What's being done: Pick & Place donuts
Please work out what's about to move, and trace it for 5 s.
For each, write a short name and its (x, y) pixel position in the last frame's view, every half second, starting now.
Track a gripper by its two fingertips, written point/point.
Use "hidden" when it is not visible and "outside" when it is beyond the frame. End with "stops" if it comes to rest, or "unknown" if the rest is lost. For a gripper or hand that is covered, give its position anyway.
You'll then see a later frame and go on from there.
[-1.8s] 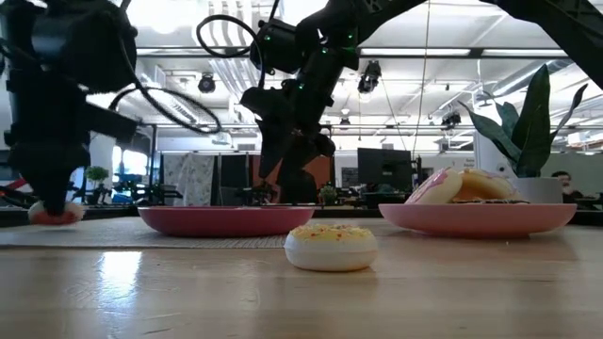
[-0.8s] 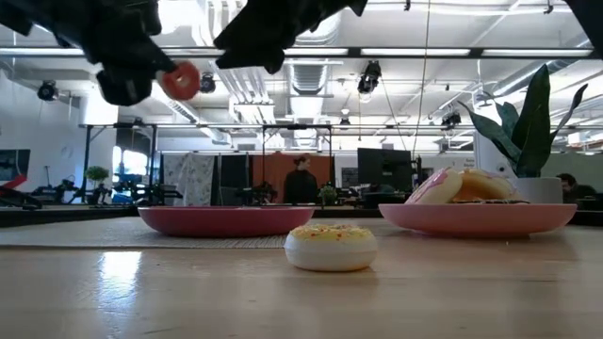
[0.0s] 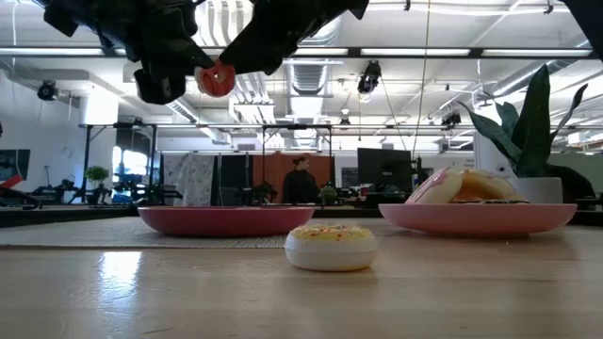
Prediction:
small red-iced donut: (215, 77) (224, 85) (230, 130) (242, 171) (258, 192) (271, 209) stops
small cream donut: hidden hidden hidden hidden hidden hidden hidden hidden hidden (19, 138) (167, 163)
robot's left gripper: (210, 67)/(210, 67) (216, 69)/(216, 69) (180, 115)/(185, 98) (145, 113)/(147, 98) (129, 120)/(129, 107) (112, 120)/(108, 106) outside outside outside outside (190, 150)/(190, 150)
robot's right gripper: (223, 61)/(221, 72) (227, 71)/(227, 74) (239, 99)/(239, 99) (241, 175)/(247, 181) (273, 208)/(290, 216) (279, 170)/(298, 178) (321, 125)/(328, 135) (342, 114)/(345, 123) (346, 122)/(350, 129) (341, 121)/(346, 128) (361, 98)/(367, 104)

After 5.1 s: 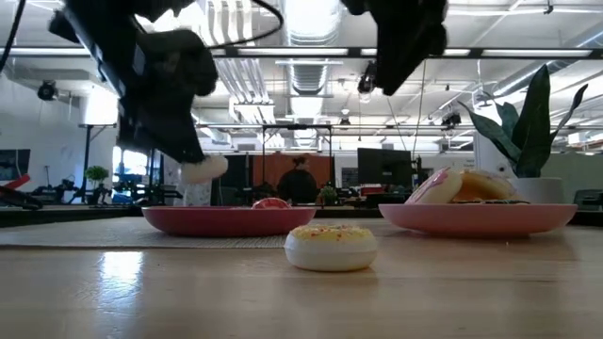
small cream donut: (204, 169) (214, 194) hidden hidden hidden hidden hidden hidden hidden hidden hidden
small yellow sprinkled donut: (331, 248) (331, 248) (331, 248) (330, 248) (329, 248) (301, 211) (239, 152) (216, 206) hidden hidden hidden
robot's left gripper: (198, 161)/(198, 161) (216, 196)/(217, 194) (195, 145)/(201, 131) (182, 79)/(188, 56) (172, 85)/(176, 63) (152, 94)/(155, 73) (88, 103)/(93, 85) (94, 85)/(101, 65) (95, 77)/(101, 57) (125, 61)/(126, 37) (174, 69)/(175, 48)
robot's right gripper: (379, 92)/(385, 97) (414, 101)/(425, 111) (396, 114)/(401, 132) (342, 191)/(342, 206) (337, 237)/(337, 244) (311, 224)/(311, 224) (238, 152)/(239, 152) (210, 206)/(218, 210) (224, 161)/(235, 167) (334, 127)/(338, 135) (419, 59)/(419, 74)

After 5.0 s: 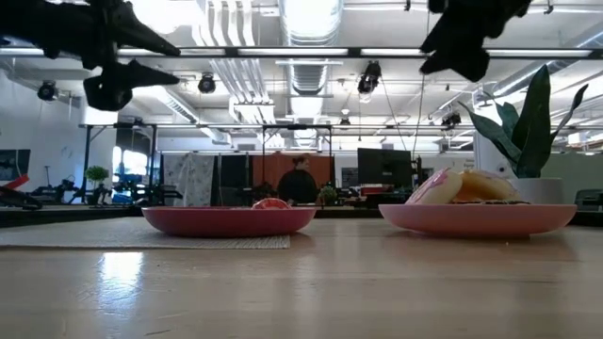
large chocolate-iced donut: (488, 210) (488, 210) (491, 209) (495, 207) (498, 204) (498, 204) (498, 204) (500, 204) (504, 205) (502, 211) (502, 211)
robot's left gripper: (174, 69)/(175, 48) (165, 62)/(158, 41) (160, 80)/(152, 60) (161, 84)/(155, 64) (153, 75)/(145, 57) (152, 92)/(143, 83) stops
robot's right gripper: (419, 59)/(419, 74) (454, 36)/(445, 55) (459, 87)/(451, 103) (487, 164)/(479, 173) (495, 181)/(487, 189) (495, 180)/(487, 188) (495, 180)/(487, 188) (495, 180)/(487, 188) (498, 176)/(485, 177) (486, 98)/(474, 102) (505, 64)/(490, 72)

